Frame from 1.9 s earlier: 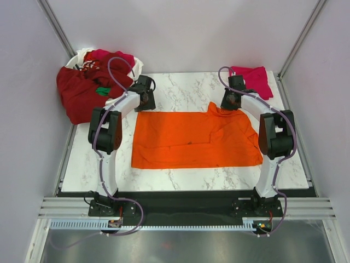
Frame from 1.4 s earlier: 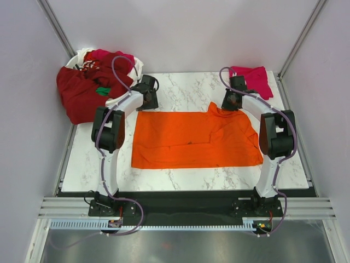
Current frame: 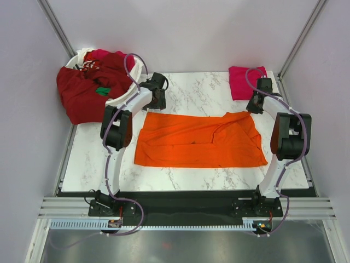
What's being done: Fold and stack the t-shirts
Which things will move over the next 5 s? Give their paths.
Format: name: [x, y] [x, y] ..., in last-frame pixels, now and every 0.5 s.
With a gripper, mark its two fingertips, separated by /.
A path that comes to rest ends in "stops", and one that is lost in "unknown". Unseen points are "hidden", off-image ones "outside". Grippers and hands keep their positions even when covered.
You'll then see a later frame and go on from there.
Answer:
orange t-shirt: [200, 141] [200, 141] [200, 141] [200, 139] [201, 141] [201, 145] [201, 147] [201, 148] [201, 149] [198, 148] [192, 142]
robot's left gripper: [147, 110]/[160, 110] [148, 112]/[156, 111] [153, 112]/[153, 112] [145, 114]/[145, 114] [141, 112]/[141, 112] [135, 124]/[135, 124] [135, 138]/[135, 138] [134, 143]/[140, 143] [131, 135]/[145, 133] [137, 139]/[145, 139] [141, 158]/[149, 158]
robot's right gripper: [251, 111]/[251, 111] [249, 112]/[249, 112] [244, 111]/[244, 111] [227, 92]/[227, 92] [235, 94]/[235, 94] [240, 114]/[240, 114] [245, 136]/[245, 136] [250, 143]/[253, 145] [241, 136]/[255, 147] [234, 135]/[246, 143] [207, 103]/[219, 108]

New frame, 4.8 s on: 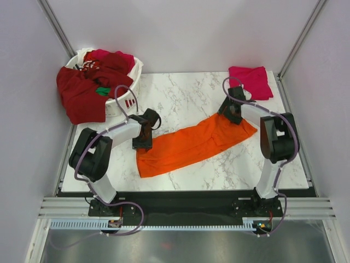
orange t-shirt: [195, 145] [187, 135] [191, 135] [191, 135] [191, 135] [191, 135] [191, 135] [191, 136] [192, 137] [194, 132] [195, 122]
robot's left gripper: [138, 150]/[146, 150] [155, 174]/[165, 174] [179, 172]/[198, 173] [155, 159]/[170, 158] [156, 175]/[164, 174] [159, 172]/[167, 171] [159, 177]/[168, 176] [164, 183]/[165, 183] [170, 187]/[170, 187] [183, 175]/[183, 175] [176, 149]/[176, 149]
robot's right gripper: [220, 115]/[232, 122] [183, 87]/[196, 92] [186, 78]/[201, 80] [207, 130]/[222, 133] [206, 167]/[217, 170] [204, 168]/[215, 170] [196, 181]/[207, 182] [197, 185]/[199, 185] [207, 186]/[207, 186] [208, 172]/[208, 172] [216, 149]/[216, 149]

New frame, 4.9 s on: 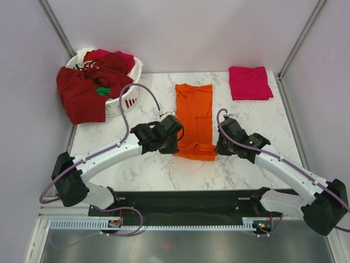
orange t-shirt: [195, 123] [194, 121] [194, 119] [194, 119] [194, 119] [194, 120] [197, 124] [200, 127] [201, 128] [201, 128] [200, 131]
robot's left gripper: [176, 151]/[176, 151] [177, 133]/[177, 133] [177, 127]/[177, 127] [168, 108]/[183, 107] [169, 132]/[183, 133] [167, 149]/[179, 149] [166, 163]/[178, 163] [172, 155]/[185, 155] [180, 164]/[194, 164] [177, 164]/[191, 164] [175, 165]/[188, 164]
robot's right gripper: [216, 150]/[216, 150] [217, 134]/[217, 134] [213, 127]/[213, 127] [209, 108]/[225, 111] [211, 136]/[211, 136] [208, 149]/[208, 149] [214, 153]/[223, 155] [221, 148]/[236, 151] [219, 158]/[228, 162] [219, 159]/[219, 159] [214, 165]/[215, 165]

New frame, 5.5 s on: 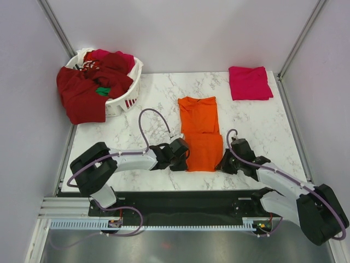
orange t-shirt: [200, 135] [200, 136] [199, 128] [200, 126] [200, 122] [200, 123] [200, 125] [204, 129] stops
robot's left gripper: [187, 168]/[187, 168] [188, 163]/[188, 163] [184, 138]/[184, 138] [184, 114]/[184, 114] [175, 100]/[189, 95] [178, 95]/[191, 93] [178, 109]/[189, 107] [171, 108]/[182, 106] [161, 106]/[175, 104] [138, 138]/[154, 137] [129, 148]/[146, 147]
robot's right gripper: [216, 169]/[216, 169] [219, 159]/[219, 159] [217, 128]/[217, 129] [217, 111]/[217, 111] [206, 90]/[221, 95] [218, 99]/[221, 100] [213, 136]/[213, 136] [215, 139]/[228, 143] [223, 117]/[237, 123] [220, 112]/[228, 117] [218, 113]/[220, 115]

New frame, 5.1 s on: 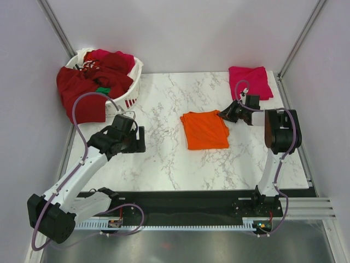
orange t-shirt: [206, 130] [209, 121] [224, 95] [243, 84] [247, 86] stops
robot's left gripper: [128, 148]/[145, 147] [127, 147]/[144, 146] [127, 146]/[144, 145] [127, 147]/[144, 147] [127, 148]/[144, 147] [128, 148]/[144, 148] [127, 147]/[144, 146] [127, 146]/[144, 146] [125, 145]/[142, 145] [115, 141]/[134, 139] [105, 128]/[127, 126]
robot's right gripper: [218, 116]/[218, 116] [219, 101]/[219, 101] [231, 75]/[231, 75] [259, 65]/[259, 65] [263, 81]/[263, 82] [262, 71]/[270, 80] [276, 52]/[284, 61] [259, 102]/[260, 103] [200, 105]/[211, 107] [181, 169]/[194, 161] [195, 175]/[209, 167]

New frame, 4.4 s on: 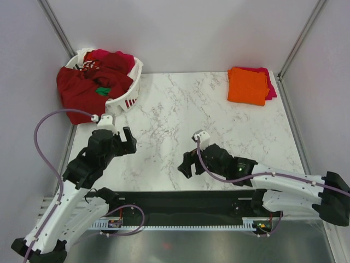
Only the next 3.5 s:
robot's left gripper: [116, 142]/[135, 140] [107, 131]/[128, 130] [100, 100]/[120, 95] [98, 107]/[113, 98] [97, 108]/[111, 99] [101, 104]/[116, 96] [99, 103]/[114, 95] [96, 103]/[111, 94]
robot's right gripper: [179, 167]/[192, 159] [195, 175]/[209, 167] [196, 166]/[212, 158] [198, 165]/[215, 158] [197, 166]/[214, 158] [208, 152]/[227, 149] [241, 124]/[262, 130] [249, 127]/[270, 132]

